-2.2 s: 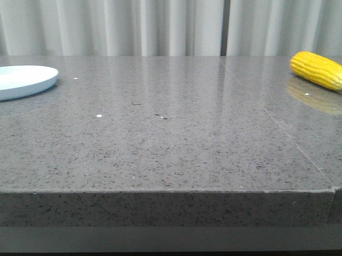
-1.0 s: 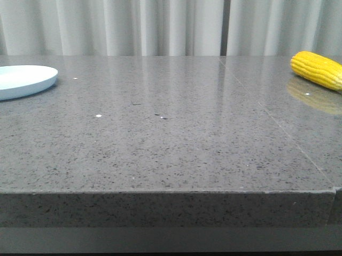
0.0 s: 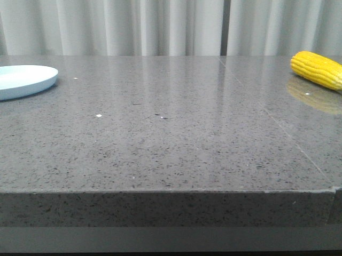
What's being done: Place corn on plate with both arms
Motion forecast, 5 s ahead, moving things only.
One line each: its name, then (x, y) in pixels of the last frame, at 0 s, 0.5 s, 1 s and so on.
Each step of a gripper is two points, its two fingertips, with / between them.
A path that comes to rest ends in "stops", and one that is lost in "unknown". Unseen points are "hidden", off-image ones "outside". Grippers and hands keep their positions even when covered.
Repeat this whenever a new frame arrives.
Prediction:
light blue plate: (7, 82) (7, 82) (7, 82) (7, 82) (7, 82) (9, 82) (13, 78) (62, 74) (141, 72) (152, 83) (162, 94)
robot's left gripper: outside outside outside outside outside outside outside outside (94, 32)/(95, 32) (122, 60)/(127, 59) (103, 41)/(124, 38)

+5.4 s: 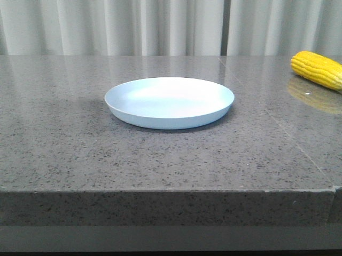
yellow corn cob: (322, 71) (322, 71) (322, 71) (322, 71) (322, 71) (322, 71) (322, 67) (322, 60) (290, 18) (224, 23) (183, 69)
robot's right gripper: outside outside outside outside outside (315, 46)/outside (298, 74)/(330, 70) (305, 72)/(327, 70) (277, 2)/(300, 1) (180, 16)/(204, 17) (161, 87)/(183, 84)

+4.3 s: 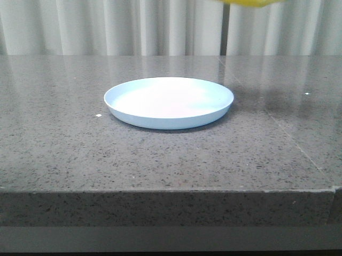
yellow corn cob: (246, 0) (183, 66) (182, 75) (181, 84) (180, 90) stops
robot's right gripper: outside (163, 71)/(186, 69) (156, 91)/(188, 86) outside outside outside outside outside stops

